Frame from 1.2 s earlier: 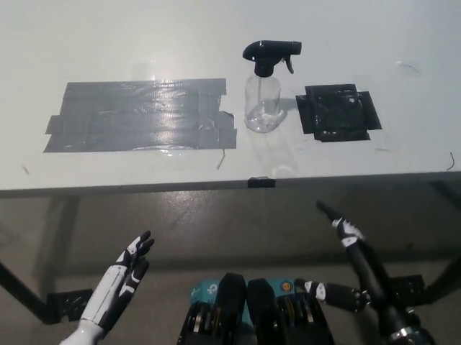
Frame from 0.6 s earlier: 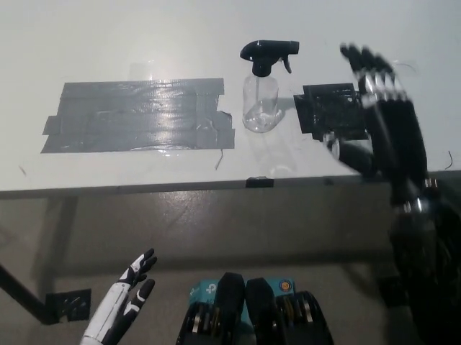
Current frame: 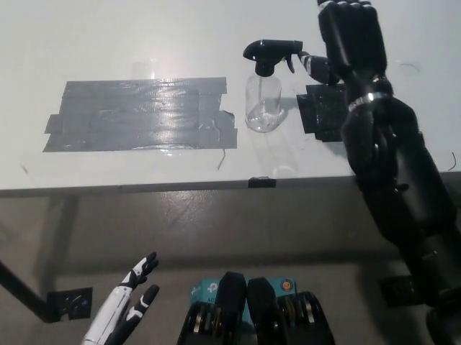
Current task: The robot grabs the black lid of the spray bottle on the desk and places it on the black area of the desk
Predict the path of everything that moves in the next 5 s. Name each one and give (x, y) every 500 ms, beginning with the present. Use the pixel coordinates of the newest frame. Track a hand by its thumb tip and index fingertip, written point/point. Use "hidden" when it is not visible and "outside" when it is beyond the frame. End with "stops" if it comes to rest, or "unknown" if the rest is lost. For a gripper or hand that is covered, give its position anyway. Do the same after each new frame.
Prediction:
black spray lid with tube: (269, 58) (269, 58) (269, 56) (269, 56) (269, 55) (269, 55) (269, 55) (262, 51) (258, 45) hidden hidden
left robot hand: (156, 286)/(155, 253) (158, 285)/(156, 252) (158, 281)/(156, 247) (160, 278)/(158, 244) (161, 277)/(158, 241) (162, 273)/(159, 236) (162, 272)/(159, 235) (164, 274)/(161, 236) (167, 276)/(164, 238) (170, 279)/(167, 241) (173, 281)/(170, 243)
right robot hand: (299, 53)/(314, 0) (280, 62)/(287, 0) (285, 55)/(290, 0) (290, 65)/(294, 0) (286, 73)/(289, 0) (281, 68)/(285, 0) (280, 70)/(283, 0) (274, 57)/(275, 10) (272, 52)/(273, 7) (299, 24)/(304, 1) (324, 0)/(333, 0)

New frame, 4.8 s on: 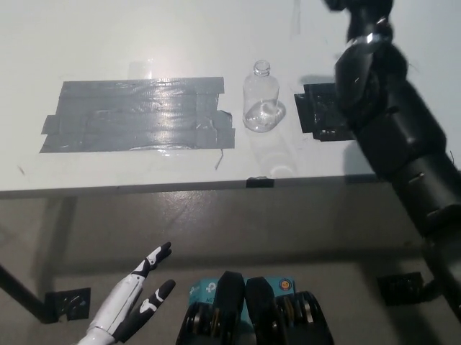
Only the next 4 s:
black spray lid with tube: hidden hidden (359, 23) (344, 57) (304, 64) (255, 59) (236, 50) stops
left robot hand: (173, 281)/(170, 243) (174, 282)/(169, 244) (176, 280)/(170, 241) (177, 284)/(170, 245) (178, 286)/(169, 247) (177, 288)/(167, 248) (177, 282)/(167, 241) (179, 268)/(168, 227) (175, 260)/(165, 220)
right robot hand: (324, 0)/(333, 0) outside (370, 30)/(382, 0) (346, 68)/(365, 30) (325, 60)/(343, 20) (318, 40)/(337, 6) (319, 28)/(351, 0) (323, 75)/(365, 38) (333, 183)/(363, 131)

